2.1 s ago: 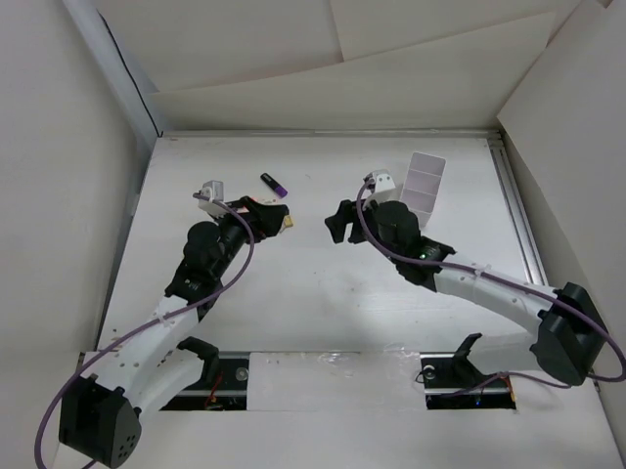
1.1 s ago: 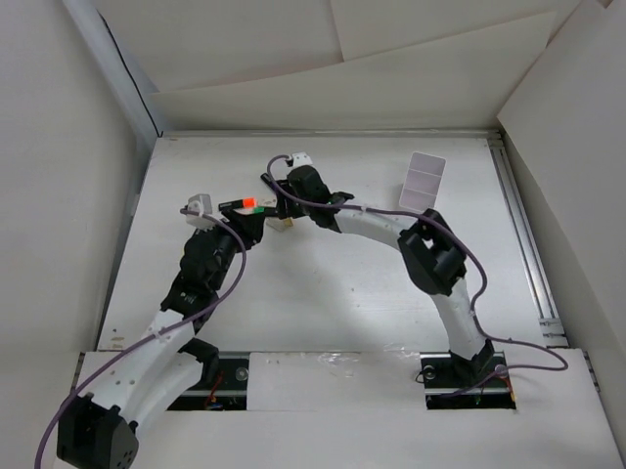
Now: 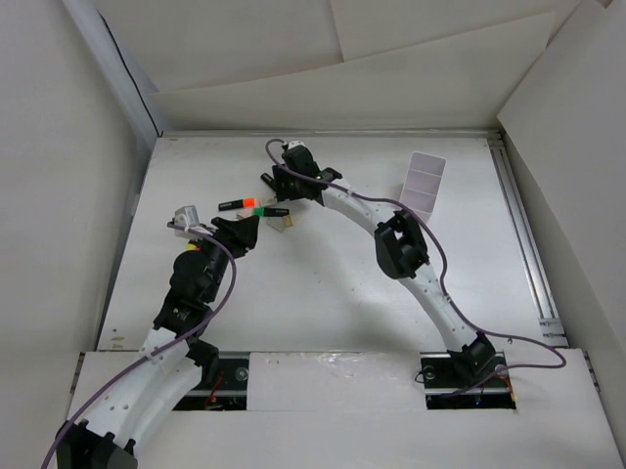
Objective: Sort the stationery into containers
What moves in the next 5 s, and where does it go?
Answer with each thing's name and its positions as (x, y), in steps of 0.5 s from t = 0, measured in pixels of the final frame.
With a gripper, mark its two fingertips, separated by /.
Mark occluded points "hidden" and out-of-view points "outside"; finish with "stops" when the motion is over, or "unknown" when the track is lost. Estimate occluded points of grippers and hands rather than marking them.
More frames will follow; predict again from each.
blue-capped highlighter: hidden hidden hidden hidden (233, 234) (233, 234) (232, 232) (231, 230) (230, 232) (236, 225) (256, 234)
robot's left gripper: (242, 221)/(255, 215) (239, 223)/(251, 217) (234, 238)/(248, 226) (229, 231)/(242, 217) (222, 240)/(232, 225) (220, 243)/(228, 228) (220, 235)/(224, 227) (221, 229)/(228, 220) (222, 231)/(226, 225) (224, 220)/(230, 214) (250, 225)/(255, 219)
robot's right gripper: (279, 195)/(296, 192) (291, 203)/(302, 200) (312, 208)/(312, 208) (325, 223)/(336, 221) (324, 222)/(335, 219) (324, 222)/(334, 220) (323, 223)/(333, 220) (324, 219)/(334, 216) (326, 221)/(336, 218) (313, 230)/(330, 223) (295, 243)/(310, 234)

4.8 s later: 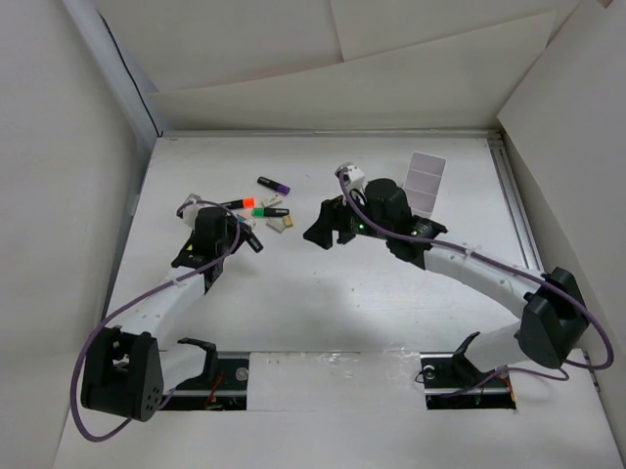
blue-capped highlighter: (250, 236) (267, 231) (281, 237) (291, 244) (294, 245) (294, 244) (295, 243) (296, 242) (323, 222) (392, 170) (435, 149)
robot's left gripper: (240, 231)/(245, 225) (260, 224)/(265, 219) (276, 229)/(281, 227) (288, 233)/(293, 233) (291, 235)/(297, 236) (290, 234)/(295, 235) (290, 232)/(293, 232) (290, 233)/(293, 233) (285, 230)/(296, 231) stops
robot's right gripper: (303, 235)/(320, 225) (292, 244)/(306, 236) (295, 227)/(302, 225) (293, 210)/(303, 209) (290, 216)/(299, 215) (287, 221)/(295, 219) (289, 224)/(295, 223) (290, 224)/(294, 224) (304, 212)/(308, 212) (381, 154)/(386, 156) (452, 124)/(458, 128)

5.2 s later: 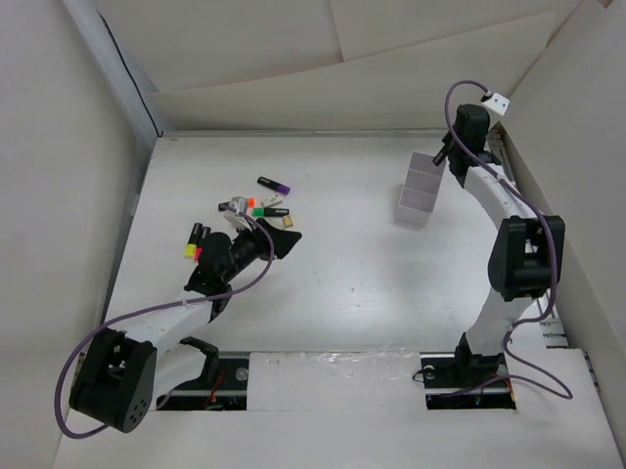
yellow-capped highlighter: (193, 240) (193, 240) (193, 240) (193, 240) hidden (174, 230) (172, 229) hidden (174, 228) stops
pink-capped highlighter: (202, 244) (202, 244) (202, 244) (202, 244) hidden hidden (213, 227) stops
robot's left gripper: (287, 232)/(300, 233) (287, 232)/(300, 233) (273, 234)/(286, 231) (232, 243)/(242, 233) (199, 248)/(210, 233) (195, 258)/(206, 244) (193, 232)/(205, 216) (176, 246)/(183, 227) (177, 237)/(183, 219) (176, 239)/(182, 223) (178, 231)/(181, 223)
robot's right gripper: (456, 132)/(462, 135) (449, 141)/(455, 144) (445, 133)/(456, 140) (387, 202)/(388, 202) (367, 212)/(377, 213) (369, 213)/(379, 213) (368, 214)/(377, 214) (367, 214)/(377, 214) (364, 217)/(374, 217) stops

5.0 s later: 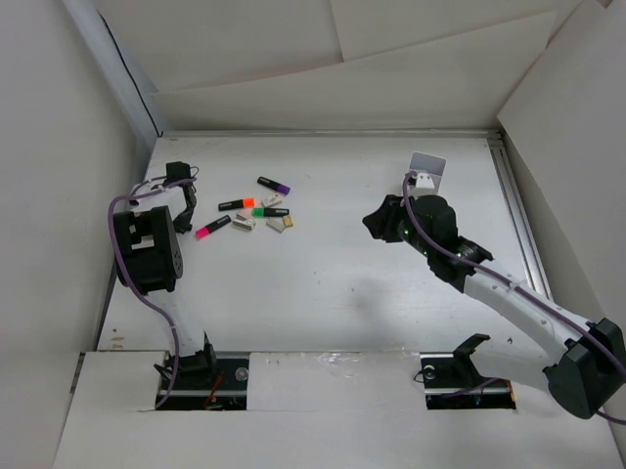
yellow-capped highlighter: (174, 228) hidden hidden (253, 223) (296, 225) (306, 227) (314, 227) (376, 185) (428, 156) (438, 161) (431, 166)
robot's left gripper: (178, 231)/(181, 223) (178, 233)/(181, 225) (203, 236)/(207, 228) (261, 228)/(267, 224) (293, 228)/(299, 228) (306, 233)/(312, 234) (303, 232)/(311, 233) (295, 227)/(314, 231) (295, 231)/(313, 233) (293, 231)/(311, 233) (284, 232)/(304, 231)
robot's right gripper: (364, 218)/(374, 218) (366, 216)/(376, 216) (357, 225)/(370, 224) (323, 217)/(339, 215) (303, 208)/(320, 205) (301, 210)/(308, 209) (302, 206)/(304, 206) (366, 165)/(369, 166) (451, 123)/(455, 125) (454, 136)/(457, 138) (440, 134)/(458, 143)

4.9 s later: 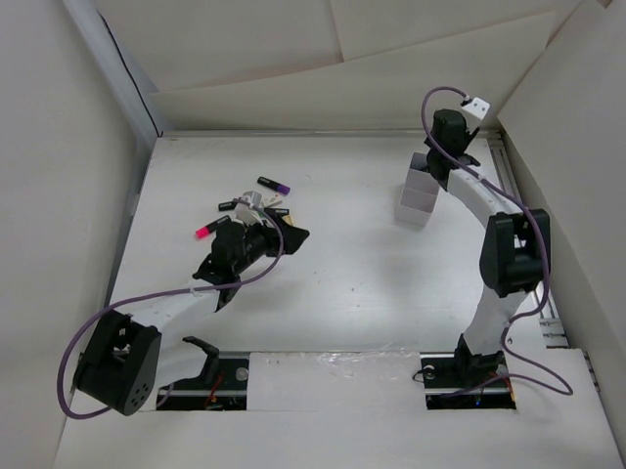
pink-capped highlighter: (213, 227) (213, 227) hidden hidden (213, 227) (213, 227) (212, 220) (213, 215) (214, 213) (215, 221) (238, 220)
robot's left gripper: (288, 231)/(307, 231) (260, 233)/(278, 224) (242, 216)/(256, 203) (213, 228)/(222, 213) (198, 254)/(206, 235) (205, 241)/(212, 222) (205, 226)/(210, 209) (203, 210)/(206, 203) (202, 211)/(207, 203) (198, 217)/(202, 211) (225, 216)/(230, 209)
robot's right gripper: (443, 133)/(457, 141) (436, 139)/(437, 140) (383, 189)/(383, 189) (374, 198)/(374, 198) (372, 199)/(372, 199) (369, 200)/(369, 200) (367, 203)/(367, 203) (363, 203)/(369, 203) (365, 199)/(373, 200) (359, 202)/(370, 202) (327, 228)/(342, 223)

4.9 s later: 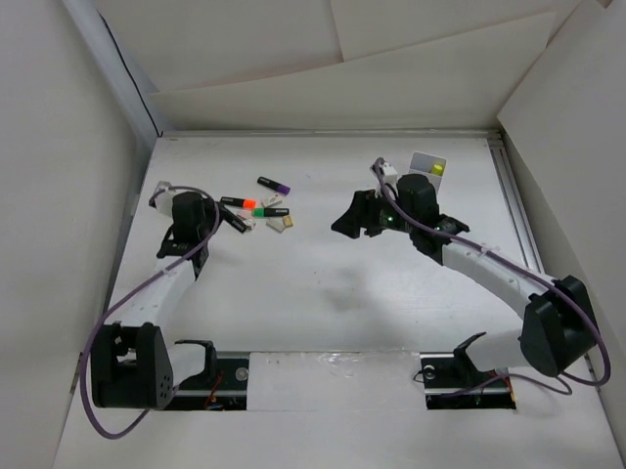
pink-capped highlighter: (231, 218) (268, 229) (282, 233) (283, 234) (284, 234) (302, 222) (365, 171) hidden hidden hidden hidden
robot's left gripper: (217, 211)/(221, 204) (263, 215)/(267, 211) (276, 217)/(280, 215) (277, 218)/(281, 216) (277, 219)/(281, 218) (270, 221)/(282, 216) (269, 224)/(282, 219) (273, 225)/(285, 221) (275, 227)/(287, 222) (275, 227)/(286, 222) (268, 228)/(280, 221)
robot's right gripper: (331, 226)/(347, 222) (290, 240)/(305, 232) (284, 220)/(297, 215) (279, 230)/(287, 227) (279, 230)/(282, 229) (286, 225)/(289, 224) (399, 149)/(403, 150) (444, 148)/(448, 150) (443, 144)/(447, 146) (435, 149)/(439, 151) (429, 143)/(442, 151)

